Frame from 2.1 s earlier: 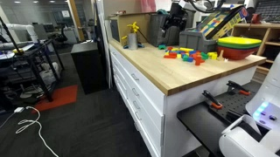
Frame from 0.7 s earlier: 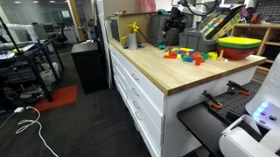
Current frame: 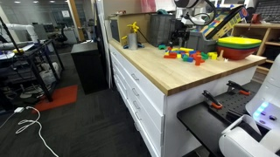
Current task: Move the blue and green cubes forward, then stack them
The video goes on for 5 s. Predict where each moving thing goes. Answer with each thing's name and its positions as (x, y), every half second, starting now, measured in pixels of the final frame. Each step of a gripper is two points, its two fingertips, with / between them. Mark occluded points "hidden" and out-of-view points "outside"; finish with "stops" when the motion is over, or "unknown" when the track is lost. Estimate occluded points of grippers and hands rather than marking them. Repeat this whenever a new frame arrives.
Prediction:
blue cube: (190, 60) (190, 60) (190, 60) (190, 60) (190, 60) (190, 60) (191, 59) (190, 60) (187, 61) (178, 60) (169, 59)
green cube: (185, 58) (185, 58) (185, 58) (185, 58) (185, 58) (185, 58) (185, 58) (185, 58) (182, 59) (173, 58) (165, 58)
gripper: (182, 47)/(172, 47) (188, 52)/(178, 53) (193, 53)/(184, 55) (194, 56)/(187, 58) (193, 57)/(187, 60) (190, 58)/(186, 60) (190, 59)/(187, 60) (189, 60)/(187, 61) (187, 60)/(184, 61) (178, 60)/(175, 60) (168, 58)/(165, 59)

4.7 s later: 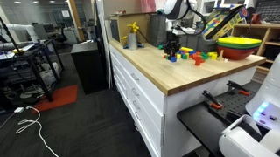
blue cube: (173, 59) (165, 60) (165, 62) stops
green cube: (169, 58) (161, 58) (161, 60) (161, 62) stops
gripper: (173, 59)/(170, 60) (166, 59)/(162, 60) (165, 62)/(162, 63) (168, 61)/(160, 63) (171, 58)/(160, 59) (168, 59)/(157, 60) (166, 59)/(156, 61) (168, 58)/(159, 61) (168, 58)/(159, 60) (167, 58)/(157, 59) (171, 60)/(160, 61)

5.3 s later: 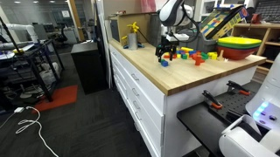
blue cube: (165, 64) (165, 64) (165, 64) (165, 64) (165, 64) (165, 64) (165, 64) (165, 63) (166, 61) (167, 56) (166, 53)
gripper: (170, 60)/(160, 62) (170, 59)/(160, 61) (170, 60)/(160, 62) (172, 60)/(162, 62) (172, 60)/(162, 62) (168, 61)/(157, 63) (170, 63)/(159, 64) (168, 64)/(162, 65) (167, 63)/(163, 64) (168, 58)/(164, 58) (167, 55)/(163, 55)

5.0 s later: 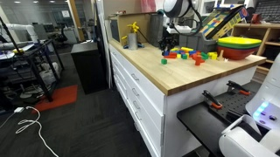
gripper: (167, 55)/(163, 55) (167, 55)/(163, 56) (167, 58)/(163, 58) (166, 58)/(162, 59) (165, 58)/(161, 59) (165, 58)/(161, 59) (166, 58)/(162, 59) (166, 58)/(162, 59) (168, 58)/(161, 59) (169, 56)/(159, 58) (166, 52)/(156, 54)

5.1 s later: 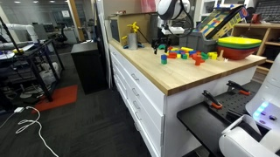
gripper: (165, 52)/(156, 54) (161, 54)/(158, 55) (161, 54)/(161, 54) (161, 54)/(161, 54) (162, 55)/(161, 55) (162, 55)/(162, 55) stops

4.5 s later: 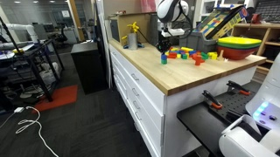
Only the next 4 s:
gripper: (163, 57)/(163, 57) (163, 57)/(163, 57) (162, 56)/(162, 56) (161, 51)/(161, 51) (164, 47)/(163, 47) (171, 43)/(167, 43) (179, 36)/(169, 38) (182, 31)/(170, 32) (186, 25)/(174, 25)

